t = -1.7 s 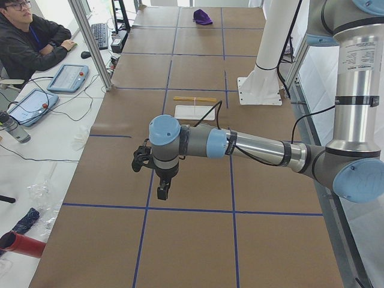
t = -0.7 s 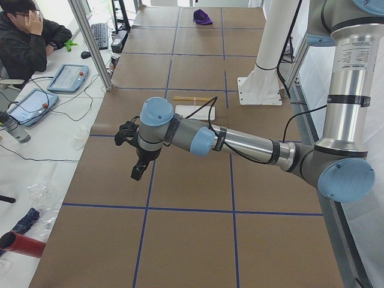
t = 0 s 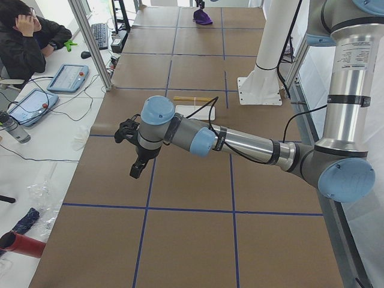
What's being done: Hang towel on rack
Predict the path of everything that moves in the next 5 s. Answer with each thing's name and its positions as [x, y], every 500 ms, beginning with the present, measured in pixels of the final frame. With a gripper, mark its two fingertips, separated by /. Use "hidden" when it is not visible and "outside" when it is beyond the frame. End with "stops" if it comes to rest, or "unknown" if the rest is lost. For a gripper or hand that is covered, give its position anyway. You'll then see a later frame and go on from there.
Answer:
purple towel: [203, 17] [201, 17] [198, 20] [188, 28] [179, 37] [175, 47] [179, 58] [183, 62] [186, 64] stops
robot's left gripper: [137, 175]/[149, 157] [137, 175]/[149, 157] [136, 172]/[148, 155] [131, 158]/[144, 141] [137, 118]/[143, 103] [154, 88]/[152, 72] [172, 73]/[165, 60] [178, 69]/[169, 57] [181, 69]/[172, 57] [183, 69]/[174, 58] [184, 66]/[180, 61]
robot's right gripper: [202, 12]/[198, 7] [200, 11]/[199, 10] [193, 9]/[192, 8] [180, 9]/[179, 9] [172, 20]/[172, 20] [173, 36]/[173, 36] [176, 43]/[175, 42] [179, 45]/[179, 45] [184, 49]/[184, 49] [187, 50]/[187, 49] [188, 49]/[187, 49]

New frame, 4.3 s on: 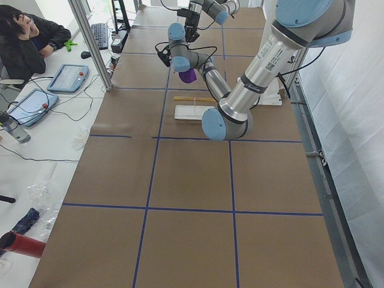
purple towel: [188, 65] [189, 65] [189, 65] [189, 69] [187, 78] [184, 87] [183, 96] [182, 101] hidden hidden hidden
robot's left gripper: [182, 68]/[173, 57] [184, 68]/[178, 59] [184, 64]/[182, 62] [183, 64]/[182, 63] [180, 64]/[180, 64] [182, 72]/[181, 72] [180, 96]/[179, 95] [179, 111]/[179, 111] [178, 118]/[176, 112] [173, 133]/[173, 118] [156, 166]/[165, 151]
robot's right gripper: [186, 50]/[186, 50] [187, 49]/[187, 49] [188, 49]/[187, 49] [188, 49]/[187, 49] [192, 49]/[184, 46] [185, 47]/[179, 42] [172, 41]/[167, 34] [170, 30]/[164, 24] [172, 23]/[167, 18] [179, 12]/[176, 7] [188, 8]/[186, 3]

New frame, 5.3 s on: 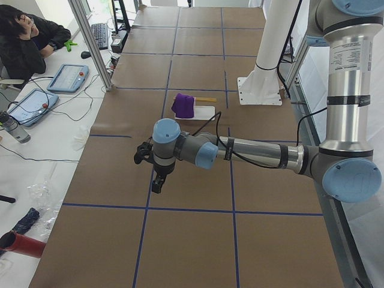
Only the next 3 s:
robot's left gripper: [158, 190]/[167, 173] [174, 211]/[178, 190] [172, 207]/[175, 186] [168, 204]/[172, 183] [166, 202]/[170, 181] [164, 198]/[169, 177] [164, 198]/[169, 177]

